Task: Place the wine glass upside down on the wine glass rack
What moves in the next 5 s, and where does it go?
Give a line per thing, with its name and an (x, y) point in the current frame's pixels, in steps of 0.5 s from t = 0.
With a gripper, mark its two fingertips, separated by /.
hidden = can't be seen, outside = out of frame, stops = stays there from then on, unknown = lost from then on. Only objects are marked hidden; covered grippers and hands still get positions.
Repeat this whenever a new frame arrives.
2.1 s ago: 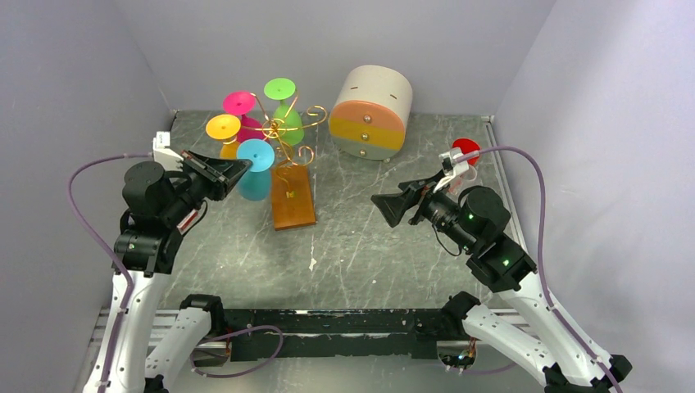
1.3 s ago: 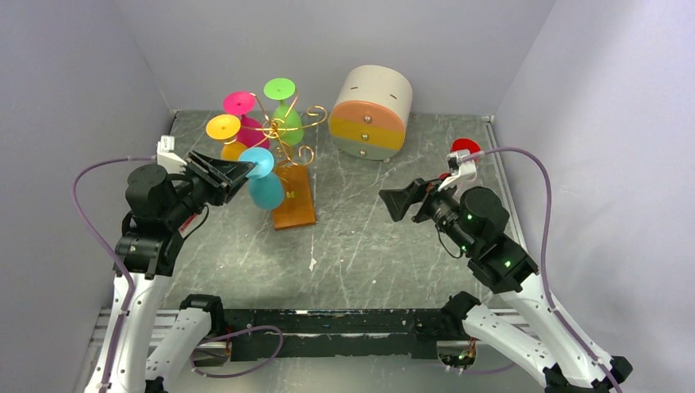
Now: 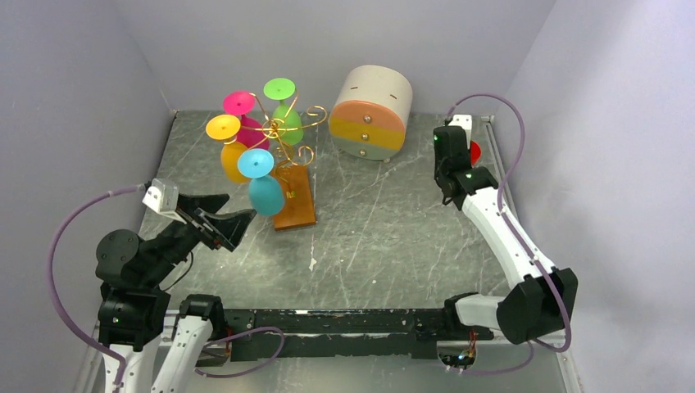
clear wine glass: hidden (459, 183) (458, 183) (446, 185) (406, 194) (362, 209) (328, 222) (320, 224) (311, 227) (305, 217) (298, 205)
robot's left gripper: (228, 195)/(254, 209) (228, 194)/(254, 207) (225, 192)/(252, 205) (222, 186)/(252, 203) (240, 193)/(265, 226) (259, 209)/(270, 241) (268, 225)/(272, 253) (271, 234)/(273, 258) (273, 256)/(273, 259) stops
robot's right gripper: (447, 168)/(458, 169) (449, 172)/(459, 172) (448, 174)/(448, 174) (431, 176)/(432, 176) (383, 187)/(384, 187) (358, 207)/(358, 206) (344, 209)/(344, 209) (337, 210)/(337, 209) (330, 210)/(329, 209) (339, 207)/(340, 192) (345, 200)/(352, 185)

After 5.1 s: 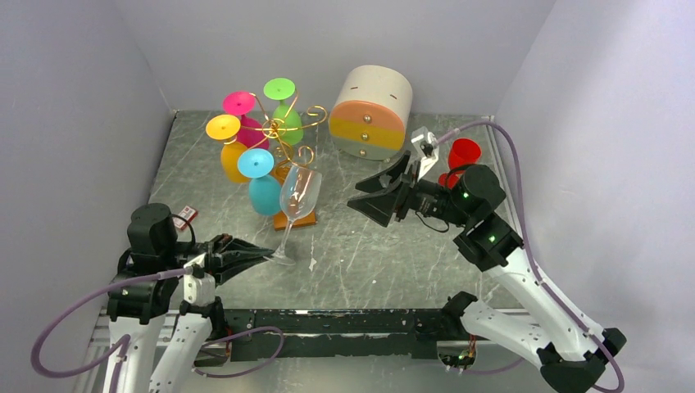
clear wine glass: (296, 203) (292, 197) (292, 195) (292, 195) (291, 195) (288, 194) (311, 193) (337, 177) (353, 155) (341, 142) (322, 139)
robot's left gripper: (273, 254)/(273, 255) (272, 248)/(272, 250) (272, 247)/(272, 249) (273, 248)/(273, 249) (273, 247)/(273, 248) (273, 245)/(273, 250) (268, 217)/(274, 261) (252, 201)/(270, 244) (231, 191)/(261, 222) (222, 198)/(253, 217) (224, 200)/(255, 219)
robot's right gripper: (348, 200)/(355, 184) (341, 214)/(349, 195) (314, 254)/(319, 229) (287, 263)/(290, 248) (284, 255)/(286, 248) (286, 248)/(286, 248) (307, 238)/(307, 238) (324, 211)/(324, 211) (341, 165)/(341, 165) (341, 141)/(341, 142) (322, 138)/(322, 138)

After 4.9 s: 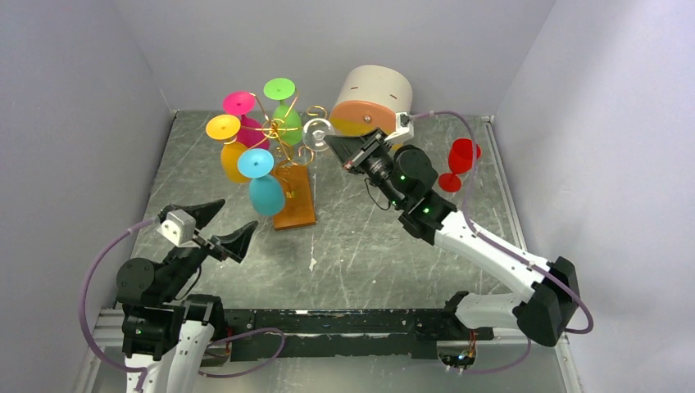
clear wine glass: (325, 138) (314, 142) (304, 146) (297, 153) (297, 157) (300, 159) (305, 164) (308, 171) stops
robot's right gripper: (328, 137)/(328, 137) (312, 142)/(313, 142) (307, 146)/(307, 146) (303, 149)/(303, 149) (303, 155)/(303, 155) (307, 156)/(307, 156) (313, 158)/(313, 158) (315, 157)/(317, 158) (319, 158)/(325, 160) (341, 158)/(356, 158) (379, 137)/(405, 138)

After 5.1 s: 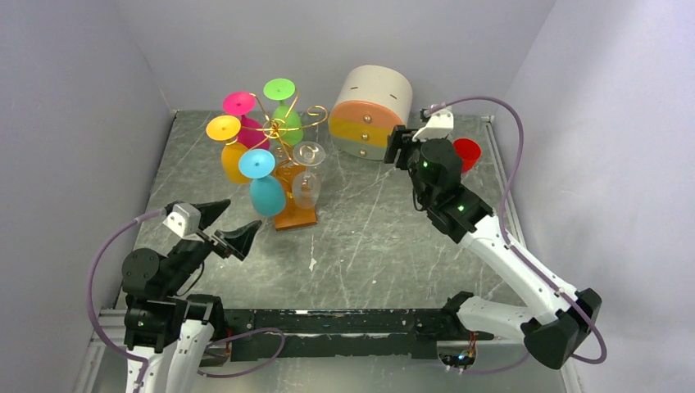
red wine glass: (460, 164) (460, 164) (460, 164) (459, 166) (458, 164) (444, 167) (403, 181) (357, 217) (324, 226) (310, 232) (307, 235)
robot's left gripper: (229, 200)/(259, 219) (229, 200)/(259, 219) (231, 201)/(260, 221) (231, 201)/(260, 221) (231, 201)/(260, 222) (230, 201)/(260, 224) (238, 204)/(265, 240) (259, 223)/(272, 262) (267, 239)/(273, 271) (270, 247)/(272, 270) (272, 264)/(272, 267)
robot's right gripper: (390, 135)/(416, 136) (438, 139)/(457, 141) (448, 144)/(463, 144) (445, 151)/(452, 151) (448, 152)/(448, 152) (439, 148)/(439, 148) (396, 167)/(396, 167) (360, 209)/(360, 208) (338, 213)/(338, 213) (323, 219)/(323, 219) (323, 217)/(323, 217)

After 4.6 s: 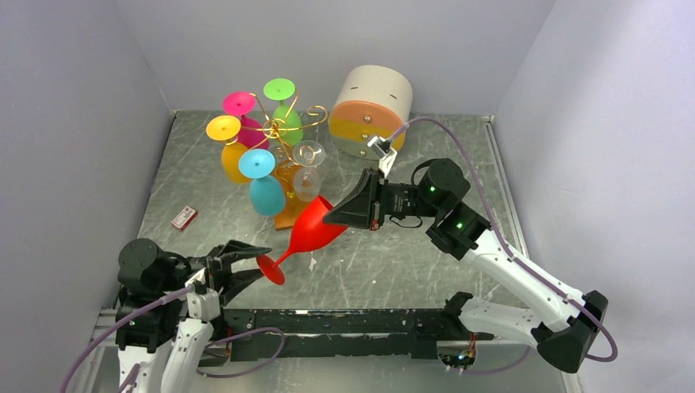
red wine glass: (307, 233) (307, 235) (297, 226) (283, 215) (269, 202) (265, 202) (265, 203) (264, 203) (269, 199) (299, 170) (345, 115)
robot's left gripper: (271, 250)/(272, 268) (272, 268)/(272, 270) (272, 268)/(272, 270) (270, 263)/(270, 264) (265, 251)/(265, 252) (263, 252)/(264, 253) (263, 254)/(264, 255) (264, 254)/(264, 255) (261, 246)/(266, 262) (255, 227)/(269, 272) (240, 211)/(265, 251)
robot's right gripper: (323, 219)/(323, 218) (323, 216)/(323, 216) (322, 206)/(323, 197) (331, 199)/(336, 186) (323, 222)/(329, 204) (300, 255)/(302, 236) (284, 263)/(285, 252) (283, 255)/(283, 255) (287, 253)/(287, 252) (307, 229)/(307, 229) (332, 165)/(332, 165)

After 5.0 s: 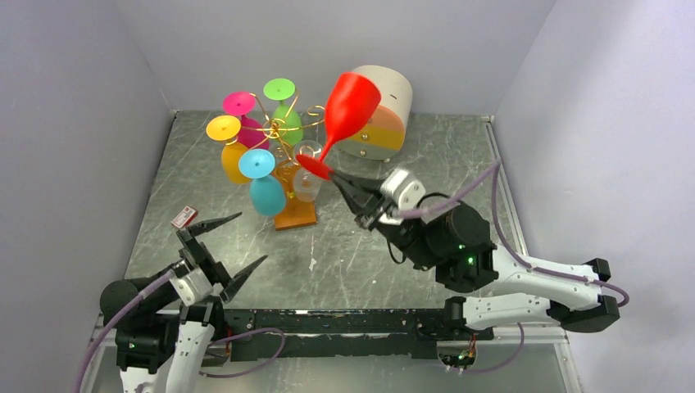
red wine glass: (344, 116) (368, 86) (352, 85) (328, 88) (321, 94) (317, 96) (313, 100) (309, 109) (309, 114) (311, 119) (317, 118)
robot's left gripper: (241, 212)/(266, 252) (219, 199)/(253, 225) stops
robot's right gripper: (330, 170)/(331, 169) (352, 108)/(352, 108) (350, 90)/(350, 90) (328, 89)/(328, 89) (323, 92)/(323, 92) (320, 95)/(321, 95) (318, 98)/(319, 98) (314, 108)/(314, 108) (313, 112)/(313, 112) (316, 117)/(316, 117) (323, 117)/(323, 117)

